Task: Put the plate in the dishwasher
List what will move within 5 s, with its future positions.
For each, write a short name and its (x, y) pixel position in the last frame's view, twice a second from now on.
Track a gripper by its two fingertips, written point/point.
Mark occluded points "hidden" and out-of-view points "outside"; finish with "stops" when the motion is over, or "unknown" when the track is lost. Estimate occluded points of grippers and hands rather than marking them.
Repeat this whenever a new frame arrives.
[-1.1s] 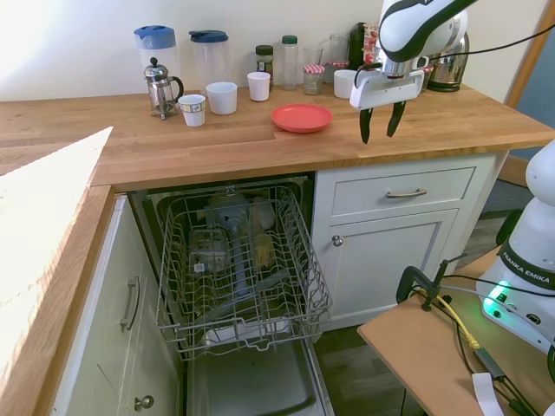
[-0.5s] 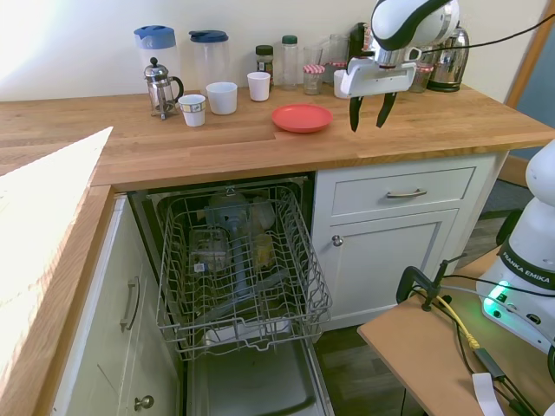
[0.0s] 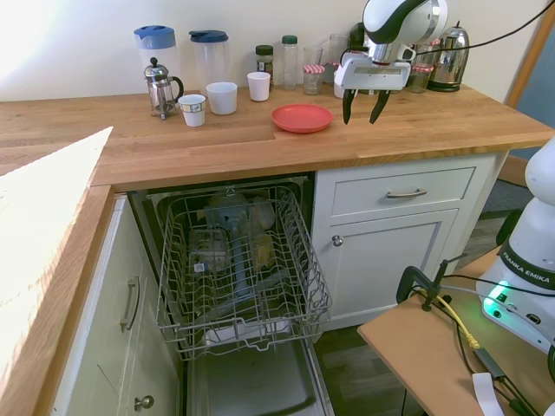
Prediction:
red plate: (301, 118) (301, 118) (301, 118) (300, 119) (300, 120) (299, 122) (296, 121) (289, 75) (252, 67) (236, 133) (232, 192)
gripper: (371, 120)/(347, 121) (349, 115)/(326, 109) (339, 120)/(317, 113) (339, 122)/(316, 115) (336, 124)/(322, 121) (331, 123)/(327, 122) (326, 118)/(326, 118) (321, 65)/(321, 65) (275, 39)/(275, 39) (242, 106)/(242, 106) (216, 161)/(216, 161)

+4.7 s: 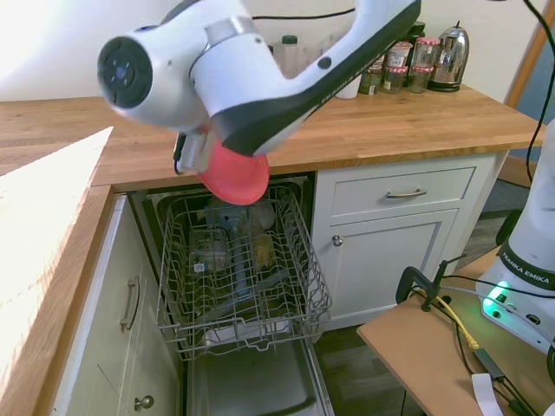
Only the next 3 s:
red plate: (232, 165) (232, 217) (233, 245) (234, 271) (235, 288) (237, 298) (238, 303)
gripper: (230, 123)/(230, 123) (210, 185)/(210, 185) (208, 230)/(208, 230) (212, 246)/(212, 246) (228, 259)/(228, 259) (238, 261)/(238, 261) (233, 241)/(239, 256)

